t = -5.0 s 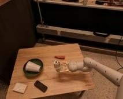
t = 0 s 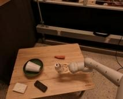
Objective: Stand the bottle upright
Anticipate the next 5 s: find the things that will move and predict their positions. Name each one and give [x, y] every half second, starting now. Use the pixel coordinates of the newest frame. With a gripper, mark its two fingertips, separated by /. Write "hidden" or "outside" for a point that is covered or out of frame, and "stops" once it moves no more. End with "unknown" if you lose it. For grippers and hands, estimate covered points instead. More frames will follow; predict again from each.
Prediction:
clear plastic bottle: [58, 68] [58, 68] [58, 68] [58, 68] [58, 68] [58, 69] [58, 69] [59, 69] [59, 70] [60, 70] [60, 71]
robot's right gripper: [59, 70]/[59, 71] [59, 70]/[59, 71] [59, 70]/[59, 71] [58, 71]/[58, 72] [58, 71]/[58, 72] [58, 71]/[58, 72] [59, 71]/[59, 72] [59, 69]/[59, 74] [59, 66]/[61, 78] [60, 67]/[61, 77] [60, 70]/[60, 74]

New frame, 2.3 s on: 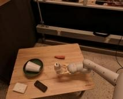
clear plastic bottle: [57, 68] [58, 69] [58, 69] [59, 70] [59, 70] [60, 71] [60, 71] [60, 70] [60, 70] [60, 69] [60, 68]
robot's right gripper: [58, 71]/[58, 72] [59, 71]/[59, 72] [59, 71]/[59, 73] [59, 67]/[60, 77] [60, 65]/[61, 78] [60, 69]/[60, 75] [60, 70]/[60, 73] [60, 69]/[60, 74] [60, 69]/[61, 74] [61, 71]/[61, 72] [61, 70]/[61, 71]

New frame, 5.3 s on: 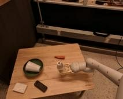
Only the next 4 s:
robot's right gripper: [61, 70]/[61, 71] [61, 69]/[61, 71] [59, 67]/[61, 74] [59, 69]/[60, 73] [59, 70]/[59, 72] [58, 67]/[61, 76] [58, 66]/[61, 76] [59, 66]/[62, 76] [62, 63]/[64, 76]

